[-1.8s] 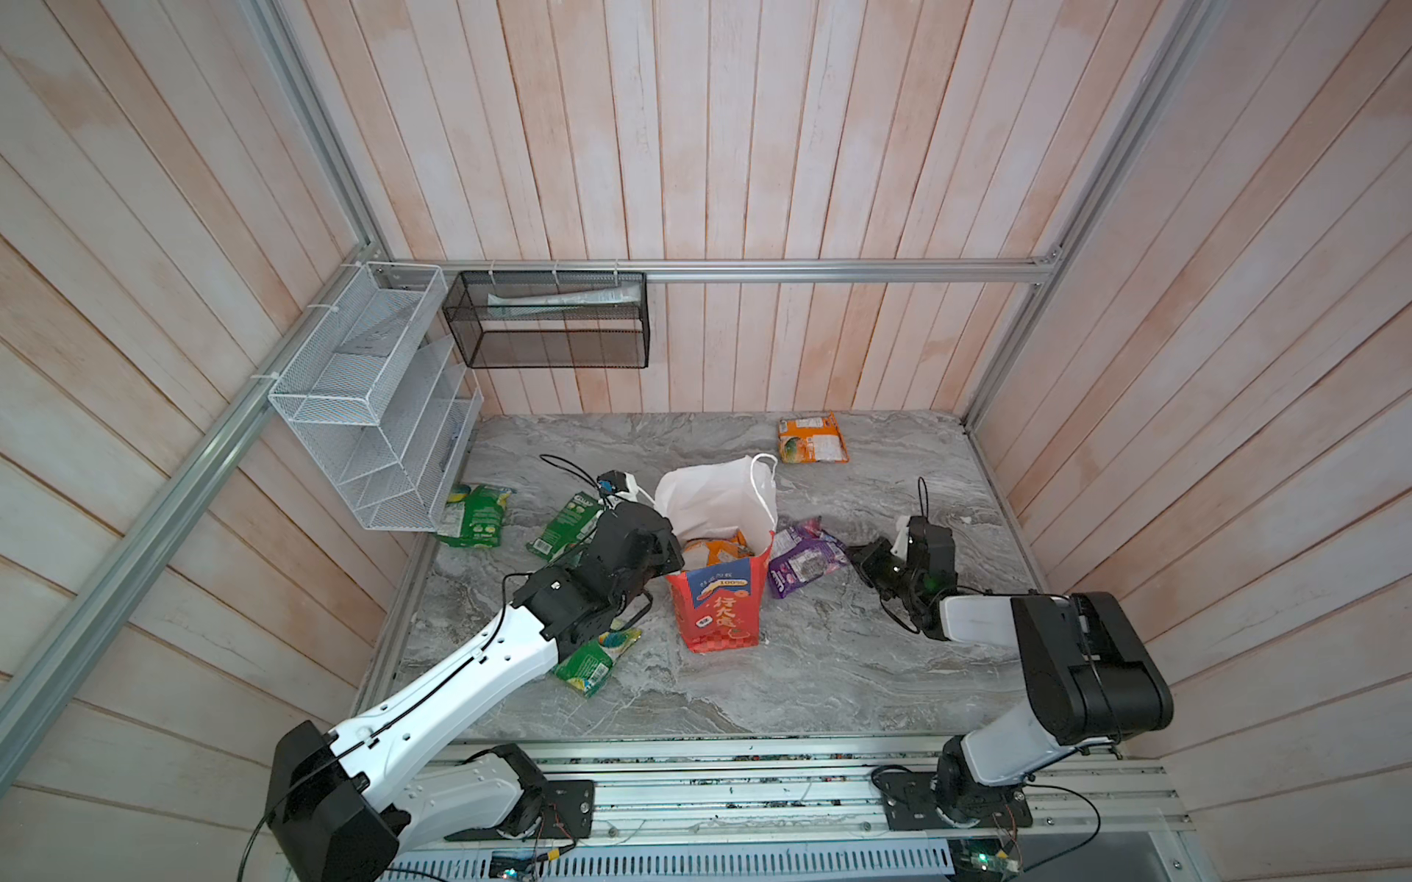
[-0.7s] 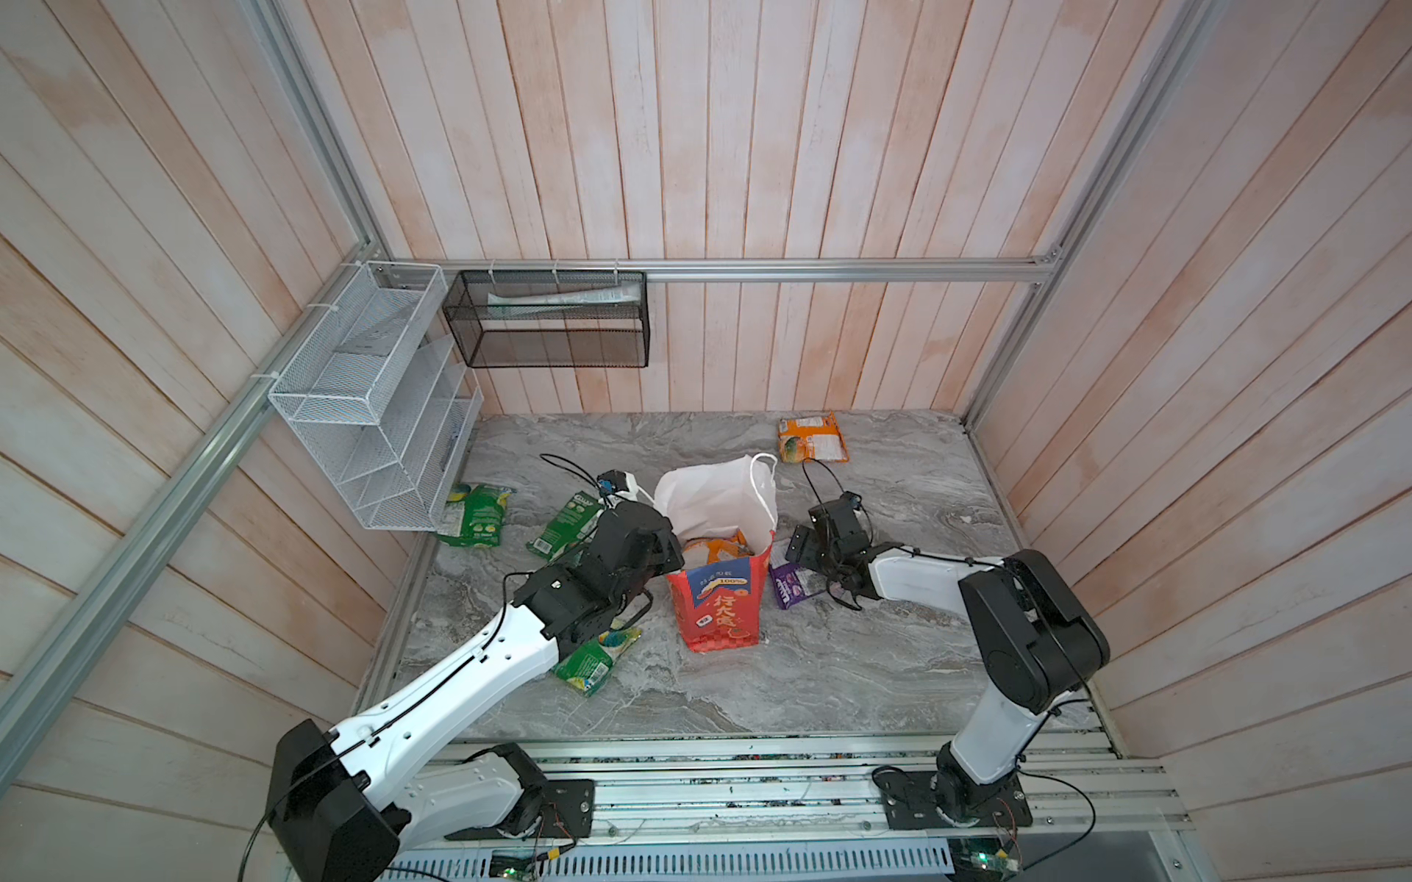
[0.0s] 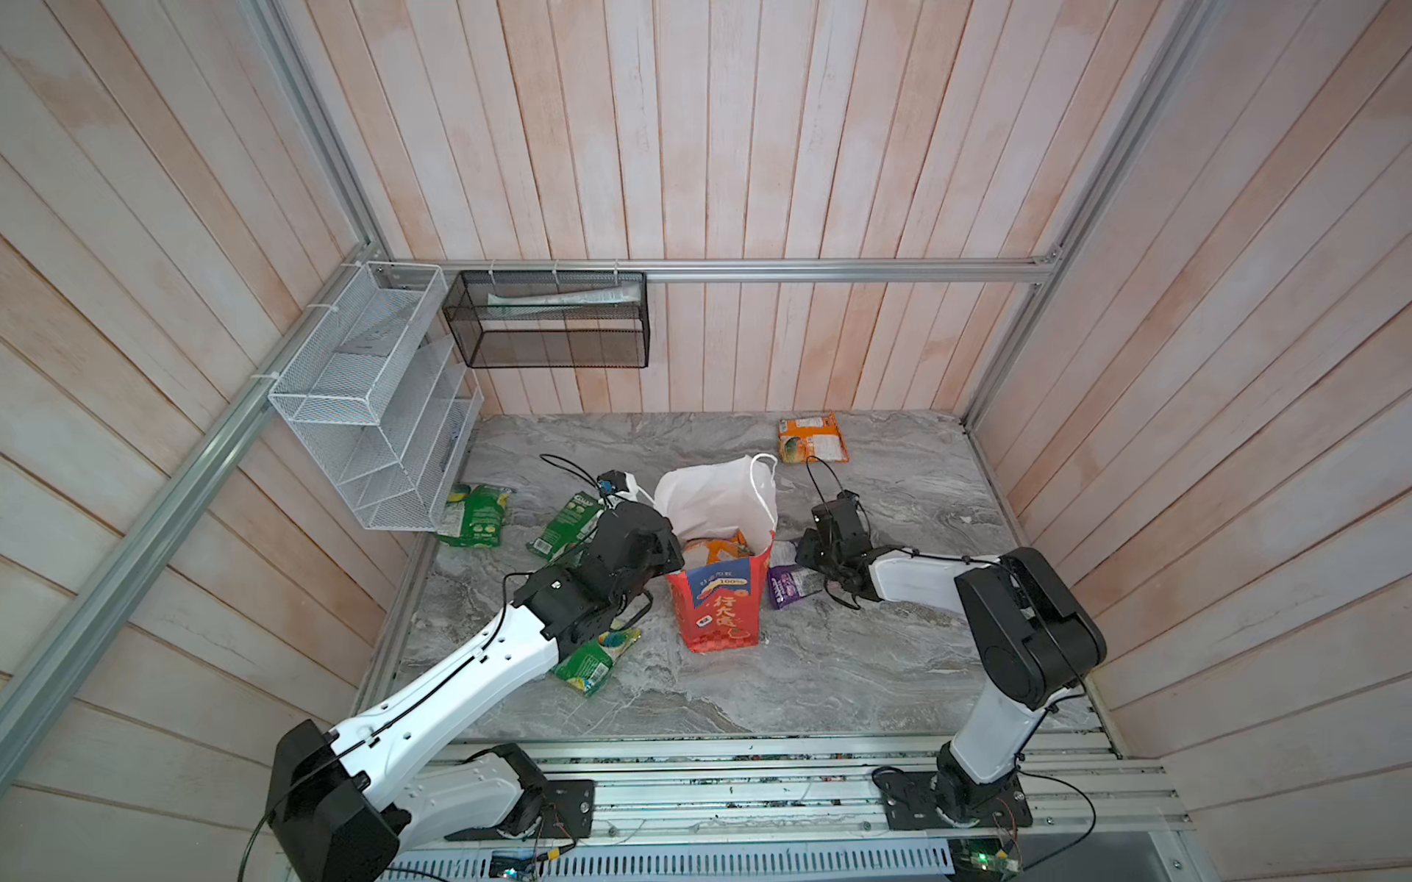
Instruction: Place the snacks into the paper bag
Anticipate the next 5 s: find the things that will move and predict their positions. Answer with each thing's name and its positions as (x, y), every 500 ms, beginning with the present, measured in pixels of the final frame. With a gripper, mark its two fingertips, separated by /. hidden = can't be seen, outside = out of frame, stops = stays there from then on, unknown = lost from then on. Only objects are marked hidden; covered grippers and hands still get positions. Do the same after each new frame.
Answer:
purple snack packet: (803, 571) (816, 567) (834, 524) (812, 477) (751, 447) (706, 473) (718, 481) (721, 492) (718, 507) (721, 523) (728, 532)
robot's right gripper: (807, 546)/(815, 549) (832, 534)/(834, 534) (860, 488)/(861, 489) (860, 426)/(861, 426) (762, 406)/(763, 406) (718, 434)/(719, 434) (736, 438)/(737, 438) (732, 451)/(733, 451) (725, 461)/(726, 461) (712, 466)/(730, 463) (753, 469)/(801, 464)

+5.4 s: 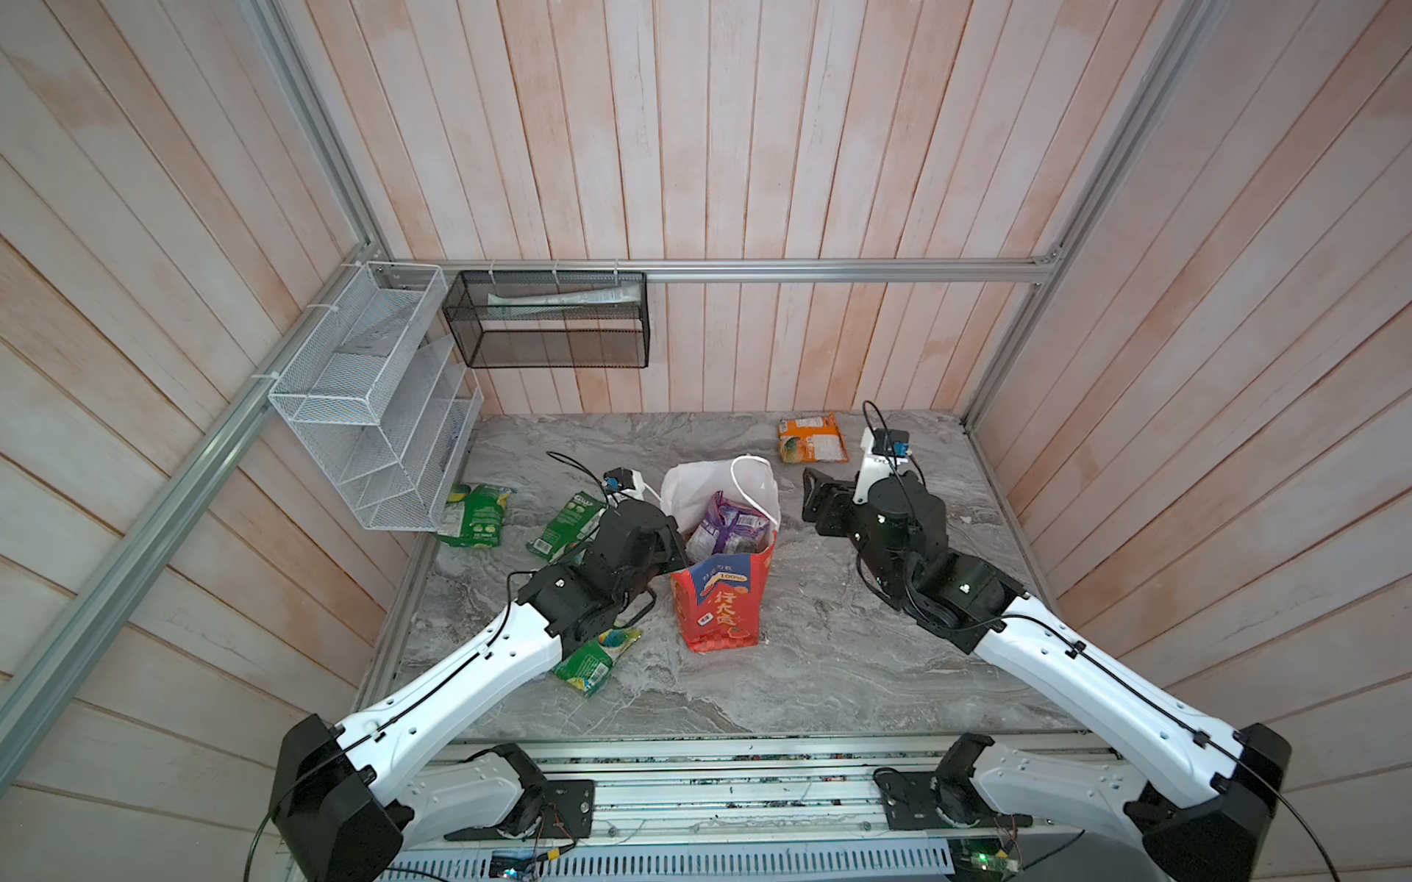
orange snack packet: (810, 441) (810, 441) (810, 441) (810, 441) (810, 441) (810, 439) (810, 435) (818, 431) (826, 426) (819, 426) (780, 434)
robot's right gripper: (806, 470)/(854, 475) (861, 475)/(904, 495) (836, 482)/(865, 509) (842, 453)/(869, 476) (838, 437)/(860, 451) (827, 435)/(843, 445) (829, 453)/(829, 453) (852, 476)/(852, 477) (874, 443)/(875, 444) (840, 415)/(840, 415) (785, 429)/(786, 429)

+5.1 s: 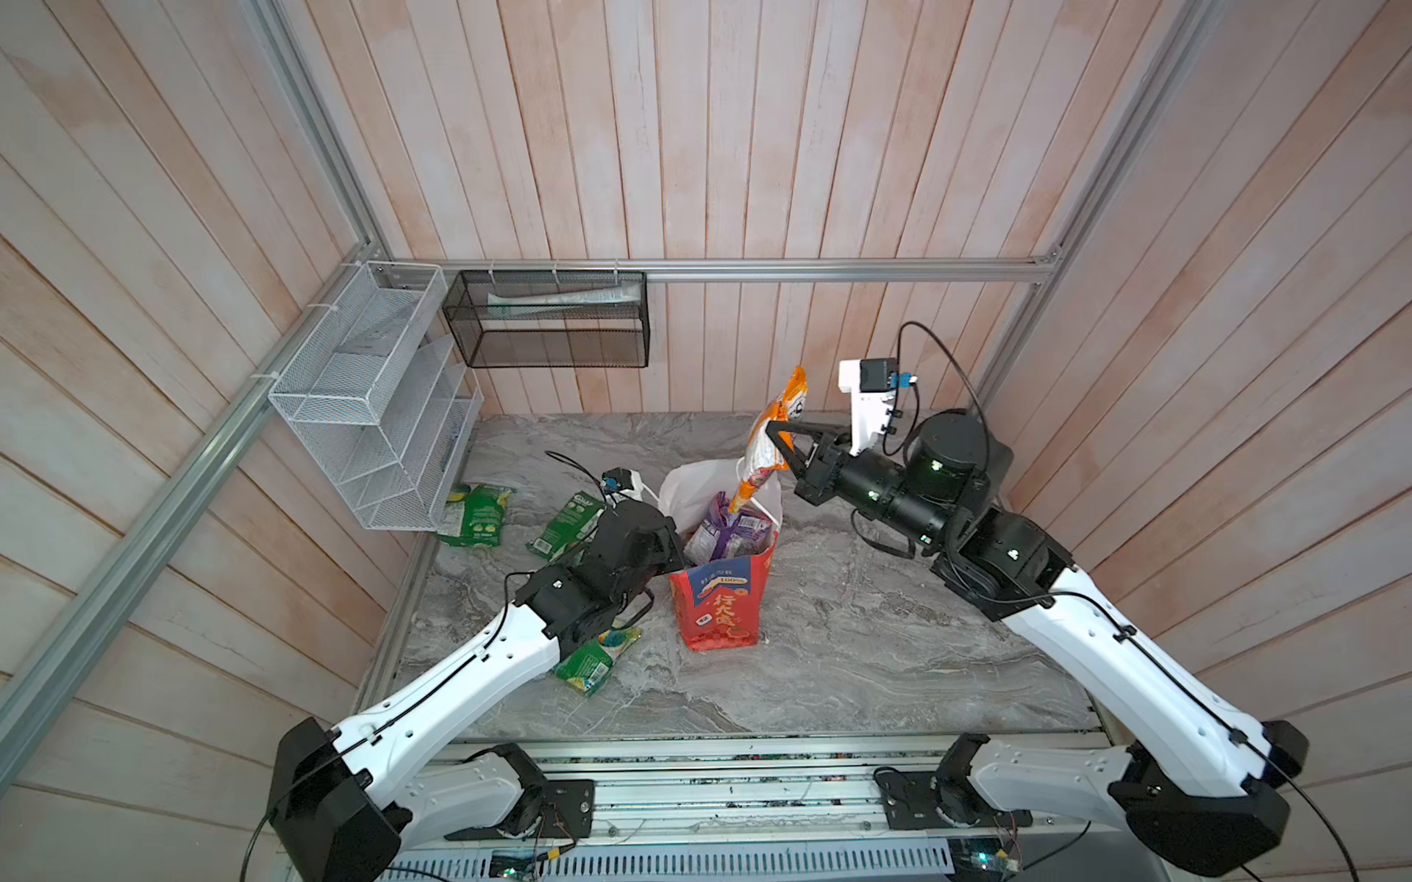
orange snack packet: (770, 437) (726, 454) (715, 463) (715, 467) (713, 474) (708, 545) (708, 545) (708, 545) (708, 545) (720, 545) (748, 546)
red paper bag: (719, 553) (719, 553) (719, 553) (719, 553) (719, 553) (719, 553) (719, 553) (719, 553) (719, 553) (730, 555) (758, 558)
robot's left gripper: (669, 527)/(670, 527) (669, 527)/(670, 527) (668, 528)/(669, 527) (666, 528)/(667, 528) (666, 528)/(667, 528) (665, 529)/(666, 529) (665, 529)/(666, 529) (641, 523)/(685, 512) (630, 516)/(673, 506) (654, 498)/(656, 497) (713, 451)/(714, 451)
robot's right gripper: (767, 427)/(768, 427) (713, 455)/(714, 454) (715, 452)/(716, 452) (714, 457)/(715, 457) (710, 460)/(711, 459) (702, 459)/(719, 455) (720, 445)/(761, 436) (735, 461)/(795, 449) (744, 498)/(798, 485) (776, 492)/(778, 491) (818, 480)/(819, 480)

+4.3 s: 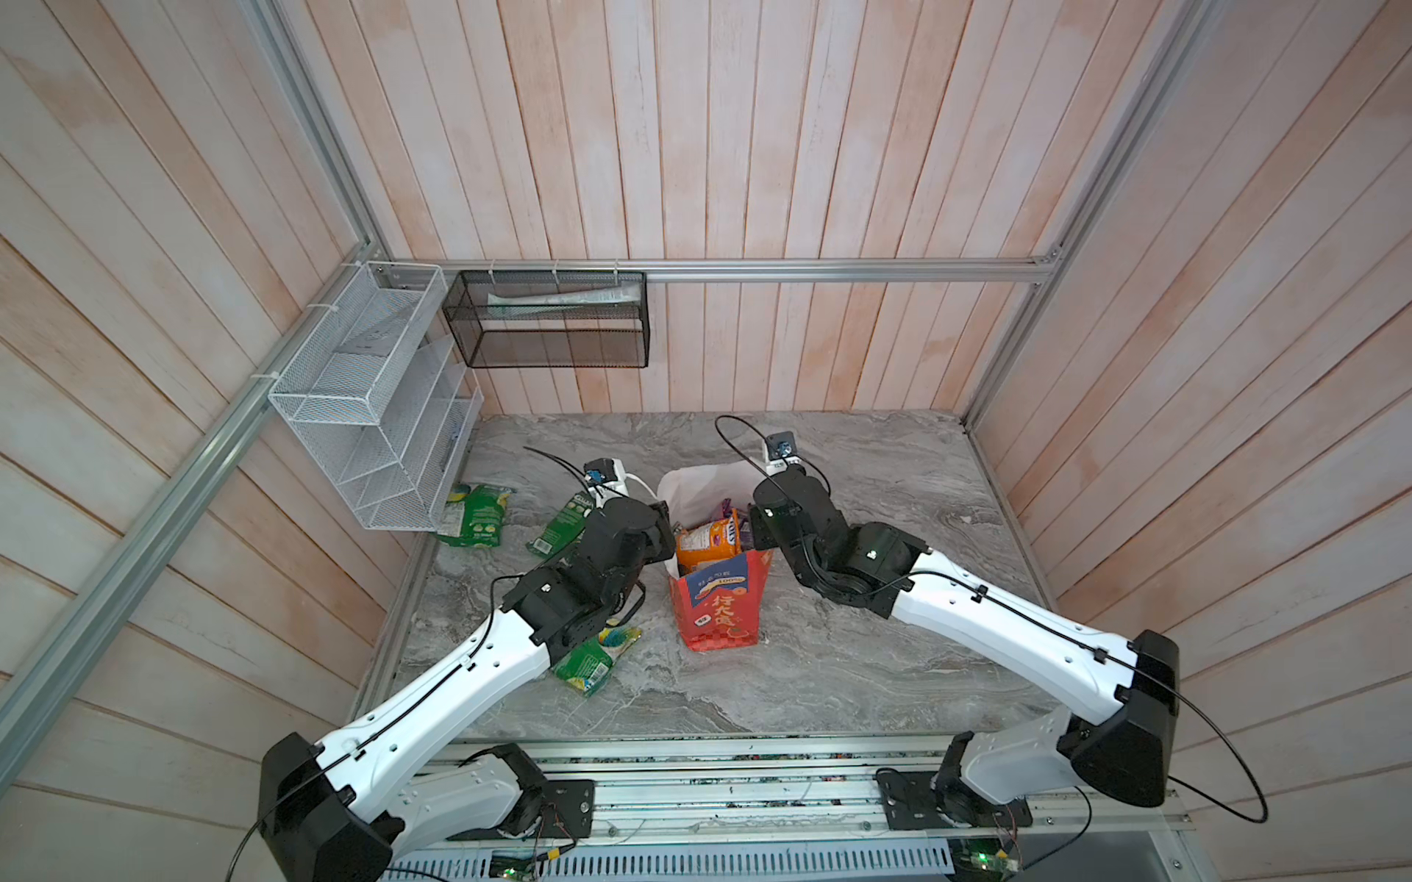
purple snack packet: (735, 538) hidden hidden (777, 540) (779, 540) stops
orange snack packet: (708, 545) (737, 546) (766, 547) (741, 540) (744, 542) (748, 545) stops
red paper bag: (719, 553) (747, 557) (774, 560) stops
robot's left gripper: (636, 514)/(666, 506) (697, 457)/(699, 456) (723, 464)/(724, 464) (715, 469)/(717, 469) (677, 476)/(731, 469) (641, 510)/(696, 498) (619, 547)/(674, 535) (650, 547)/(704, 544) (661, 546)/(714, 544) (662, 546)/(715, 545) (644, 538)/(699, 536)
robot's right gripper: (764, 491)/(777, 488) (803, 485)/(804, 485) (819, 480)/(821, 479) (817, 488)/(819, 488) (821, 490)/(822, 490) (828, 490)/(829, 490) (828, 483)/(860, 486) (822, 490)/(876, 497) (815, 507)/(852, 515) (817, 512)/(836, 518) (822, 513)/(825, 514)

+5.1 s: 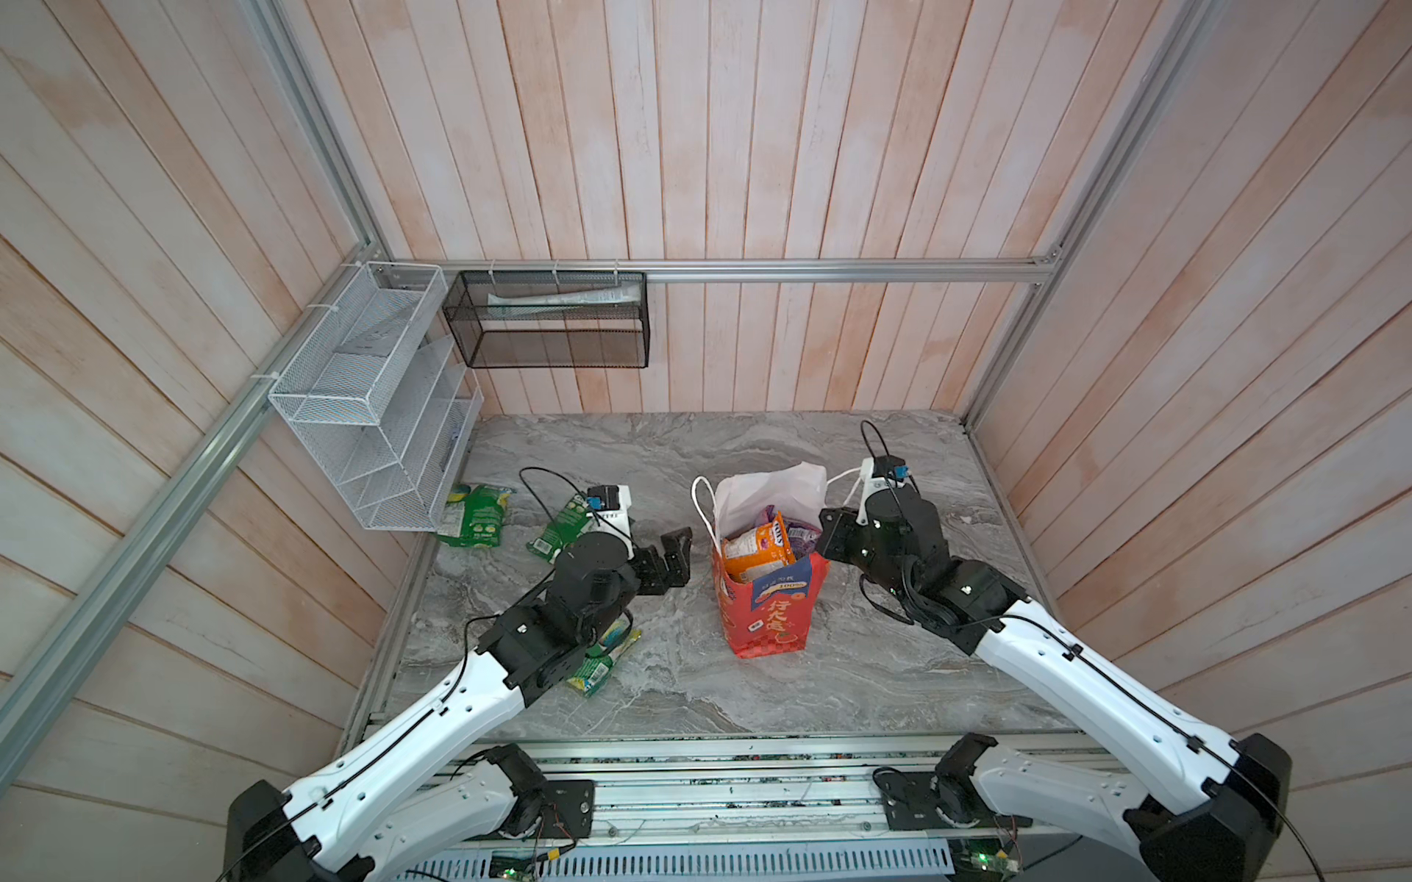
green Fox's candy packet: (576, 531) (579, 531) (581, 531) (584, 531) (589, 525) (590, 518) (582, 523) (563, 532) (613, 437) (729, 423) (800, 455)
robot's left gripper: (634, 536)/(689, 532) (558, 553)/(610, 527) (539, 576)/(577, 543) (553, 569)/(583, 537) (563, 560)/(584, 533) (575, 554)/(580, 546) (572, 529)/(572, 529) (565, 500)/(566, 499) (615, 394)/(617, 393) (746, 371)/(747, 371) (810, 444)/(811, 444)

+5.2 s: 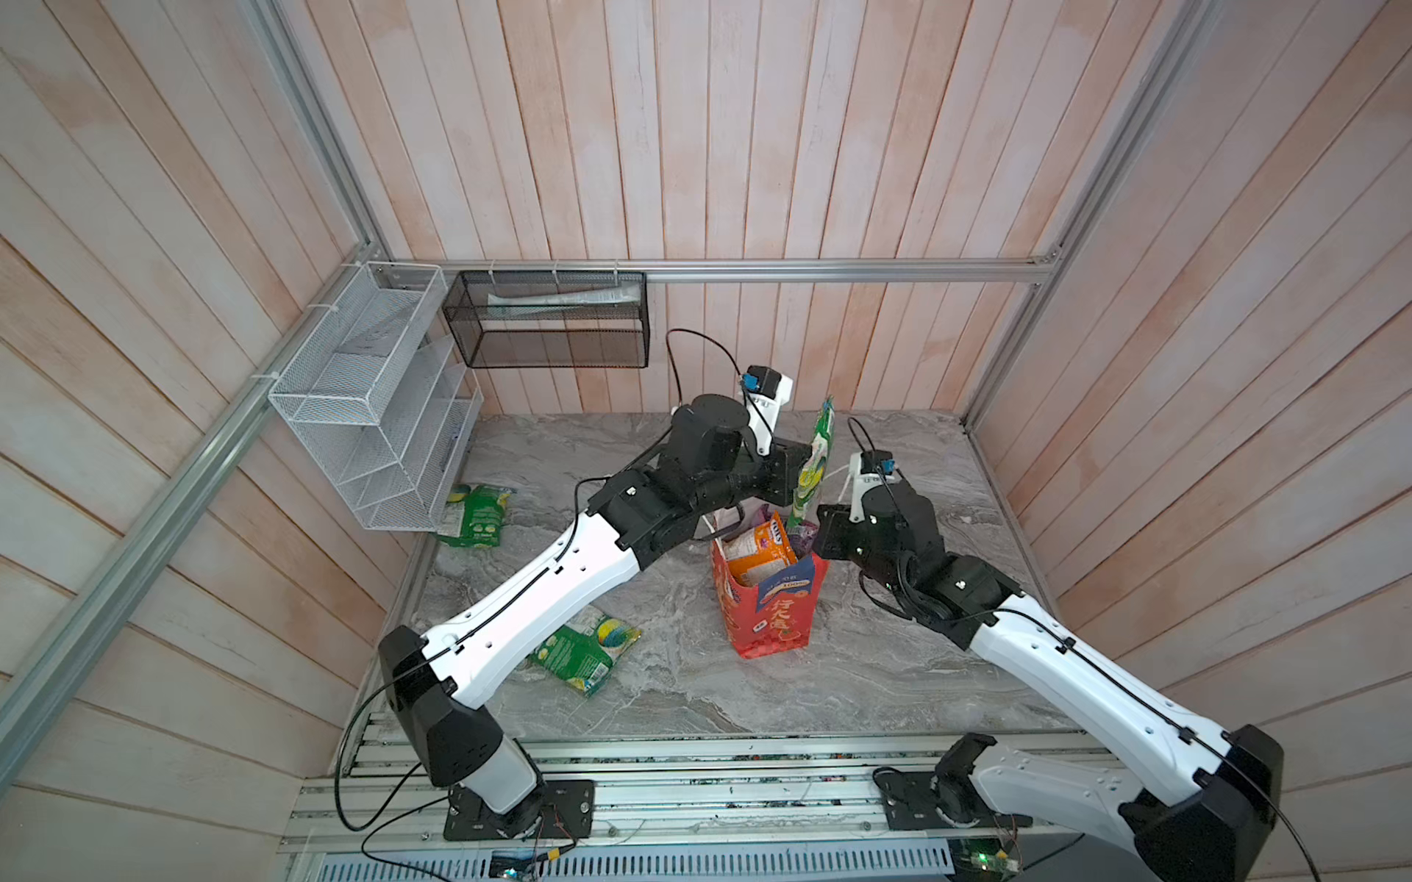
green Fox's candy packet: (812, 465) (782, 515) (763, 545) stops
green and yellow snack packet: (582, 642) (582, 642) (582, 642) (582, 642) (582, 642) (582, 642) (582, 642) (586, 639) (590, 636) (596, 628) (609, 609)
robot's left gripper: (809, 451)/(810, 451) (793, 445)/(794, 445) (771, 447)/(794, 451) (631, 533)/(690, 527) (553, 652)/(605, 619) (552, 682)/(598, 642) (553, 685)/(596, 642) (558, 678)/(593, 641) (573, 662)/(584, 648) (591, 653)/(598, 646) (598, 617)/(604, 612)

